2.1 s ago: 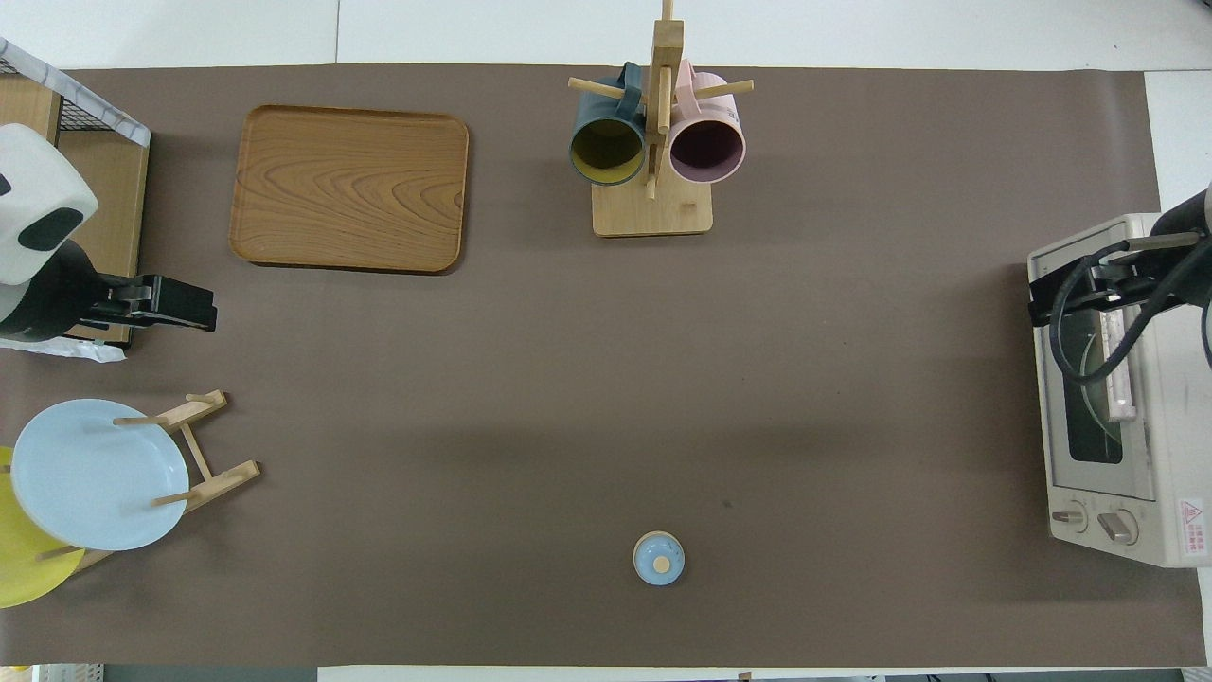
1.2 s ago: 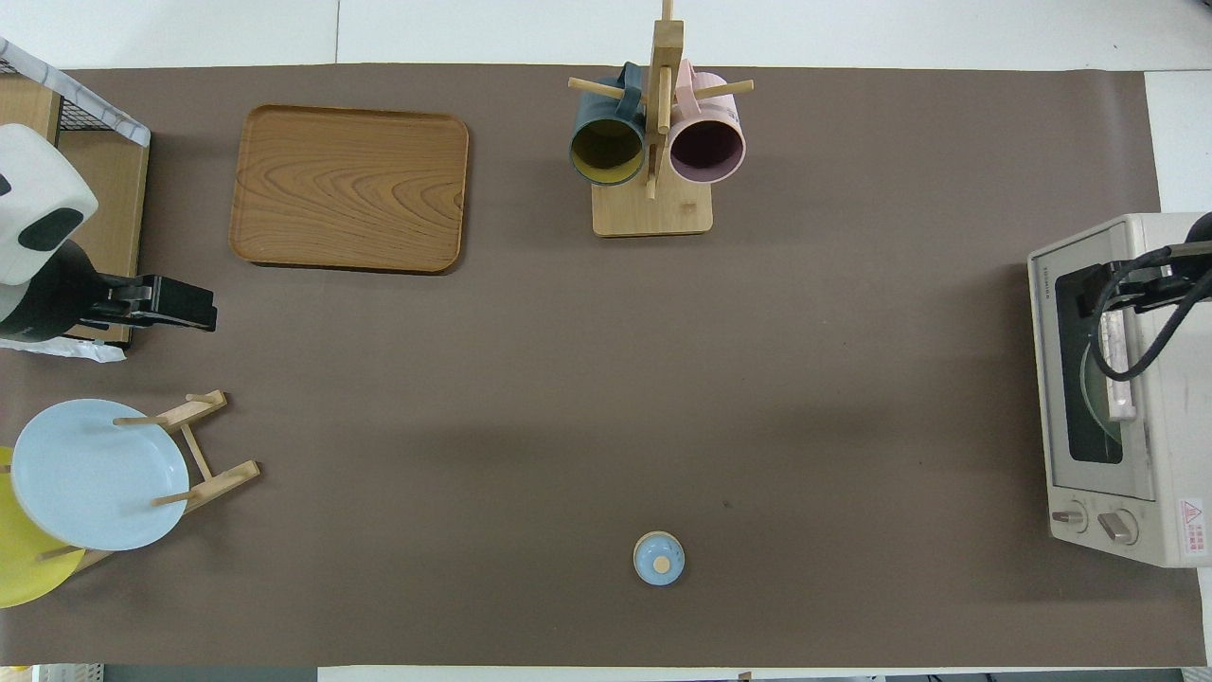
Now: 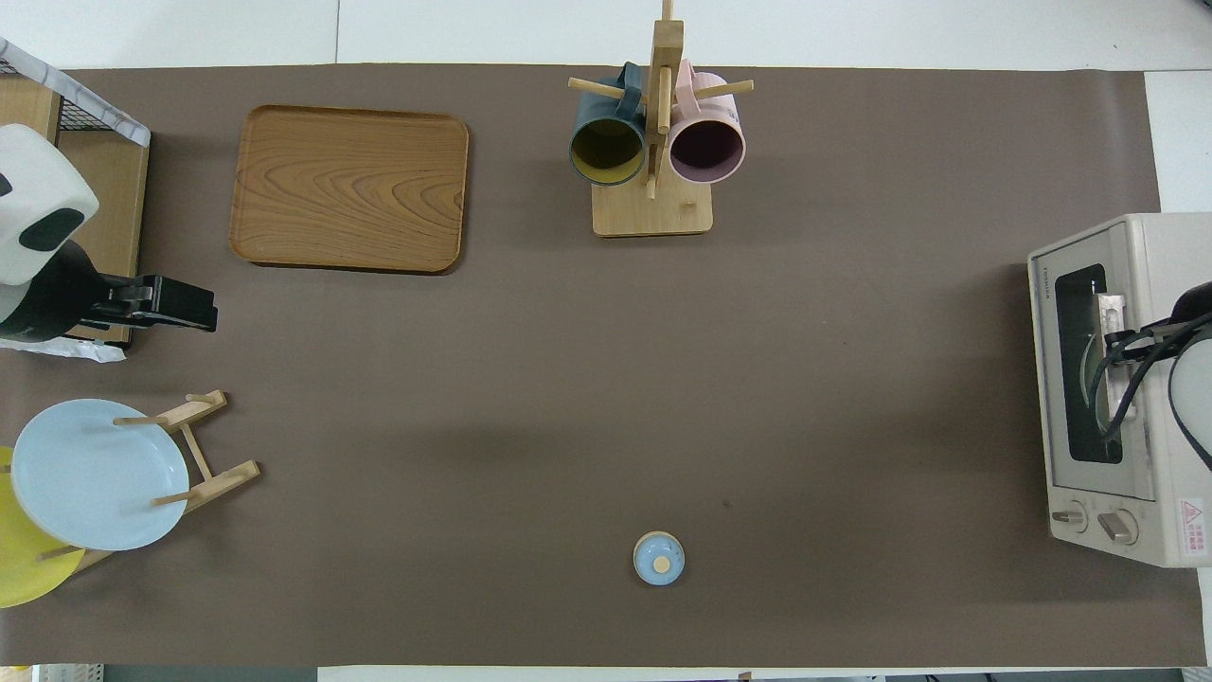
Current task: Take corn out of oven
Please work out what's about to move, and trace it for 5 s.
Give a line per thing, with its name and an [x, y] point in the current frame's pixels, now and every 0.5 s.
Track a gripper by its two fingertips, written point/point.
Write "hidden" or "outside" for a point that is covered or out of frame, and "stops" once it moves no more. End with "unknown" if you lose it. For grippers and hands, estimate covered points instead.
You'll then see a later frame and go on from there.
toaster oven door: [1093, 360] [1086, 360] [1064, 362] [1022, 365] [997, 368] [989, 370] stops
robot's right gripper: [1124, 354]/[1124, 354] [1112, 354]/[1111, 354] [1064, 355]/[1063, 355] [981, 354]/[980, 354] [934, 347]/[933, 348] [910, 352]/[909, 352] [887, 348]/[887, 349] [937, 343]/[930, 344] [1022, 374]/[1006, 377] [1018, 385]/[997, 388] [1024, 394]/[1002, 397]

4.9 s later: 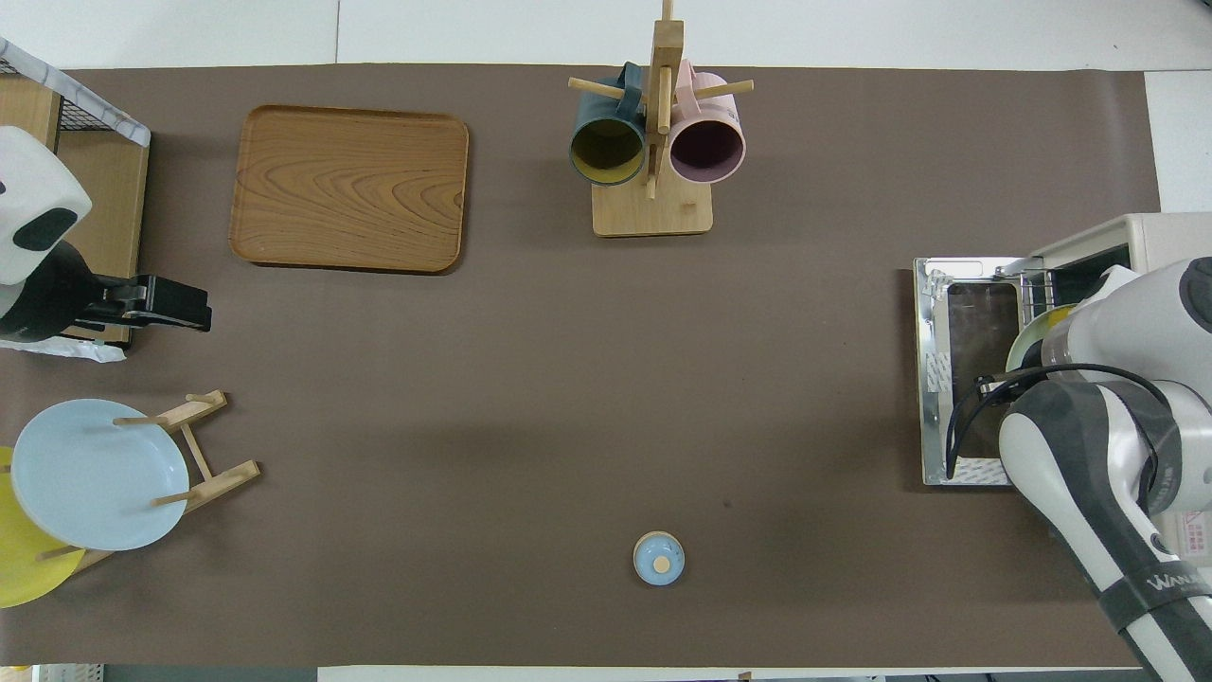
light green plate: [1078, 377] [1085, 373] [1084, 377] [1029, 375] [883, 381] [757, 382] [695, 390] [659, 401] [646, 405] stops
yellow corn cob: [1076, 377] [1083, 375] [1080, 379] [1029, 377] [904, 383] [775, 384] [714, 392] [676, 403] [663, 407] stops
robot's left gripper: [199, 315]/[98, 316] [199, 316]/[99, 317] [200, 316]/[100, 317] [199, 316]/[99, 317] [197, 312]/[97, 313] [185, 310]/[85, 313] [190, 313]/[93, 316] [191, 309]/[95, 313] [215, 305]/[122, 308] [333, 311]/[249, 307] [516, 320]/[437, 322]
robot's right gripper: [1019, 393]/[997, 396] [1040, 397]/[1020, 401] [1019, 398]/[1014, 399] [963, 392]/[961, 392] [797, 415]/[794, 416] [632, 396]/[630, 397] [595, 406]/[593, 406] [589, 399]/[575, 399] [707, 337]/[668, 337] [944, 319]/[872, 322] [1065, 324]/[963, 328]

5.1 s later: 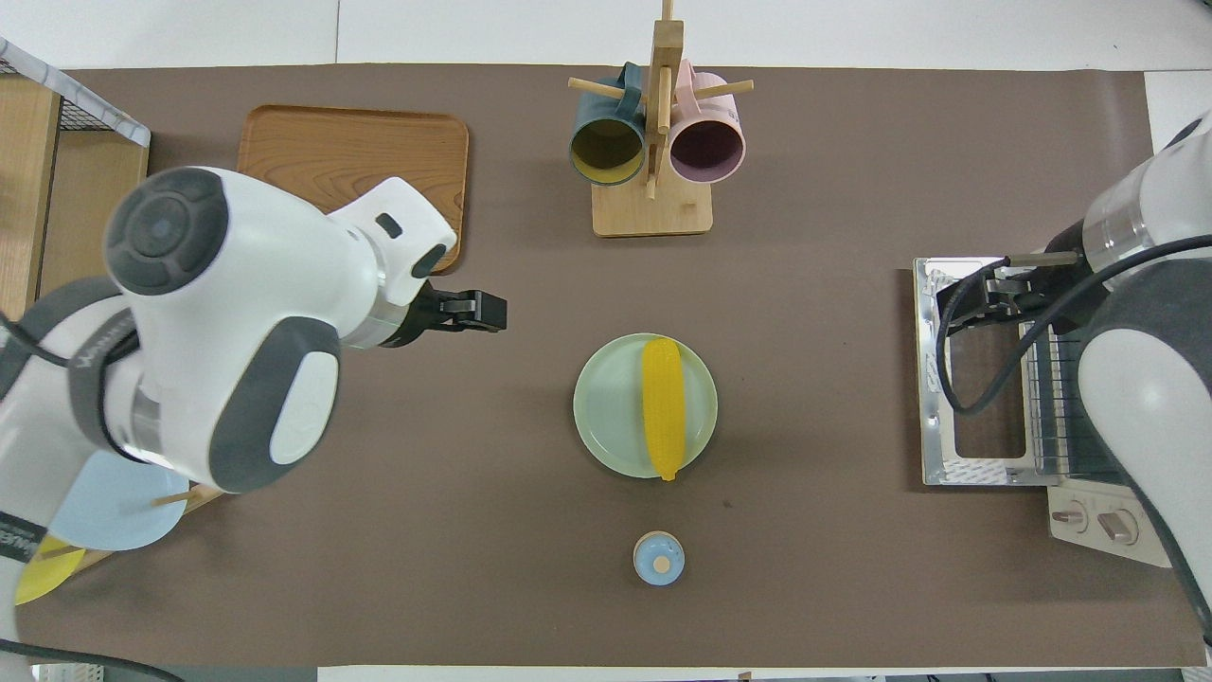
toaster oven door: [983, 371] [983, 371] [983, 371] [983, 371] [983, 371] [983, 371] [983, 371] [1019, 365] [1064, 362] [1090, 360] [1092, 360]
yellow corn cob: [663, 407] [663, 407] [663, 407] [662, 407] [659, 407] [643, 394] [546, 340] [422, 268] [383, 206] [379, 181] [380, 172]
robot's left gripper: [539, 324]/[460, 326] [652, 356]/[580, 359] [685, 373]/[617, 375] [685, 382]/[618, 382] [677, 387]/[638, 387] [664, 375]/[625, 377] [538, 296]/[496, 303] [440, 245]/[400, 251] [391, 184]/[354, 190] [394, 161]/[357, 166] [398, 149]/[363, 152]
robot's right gripper: [1070, 323]/[968, 329] [1072, 329]/[971, 339] [991, 370]/[909, 380] [896, 405]/[883, 407] [882, 425]/[881, 425] [912, 428]/[911, 428] [919, 430]/[919, 430] [989, 406]/[989, 407] [1090, 405]/[1089, 405] [1125, 405]/[1124, 405] [1155, 403]/[1154, 404]

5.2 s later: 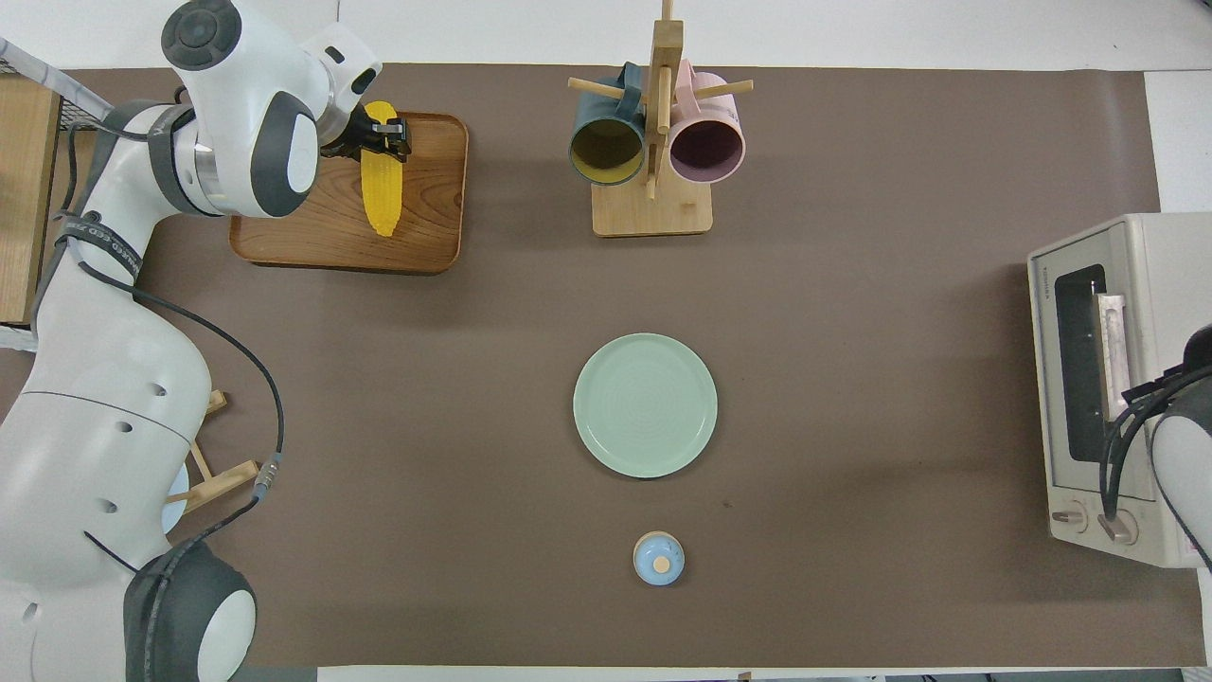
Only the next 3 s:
robot's left gripper: [398, 151]/[363, 153] [398, 151]/[339, 153] [368, 134]/[300, 137] [274, 151]/[191, 156] [205, 218]/[106, 224] [171, 316]/[65, 325] [201, 313]/[96, 320]
robot's right gripper: [1162, 393]/[1161, 393] [1036, 360]/[1035, 361] [1052, 363]/[1033, 367] [1107, 334]/[1016, 350] [1118, 326]/[1021, 342] [1128, 330]/[1028, 345] [1133, 330]/[1034, 345]

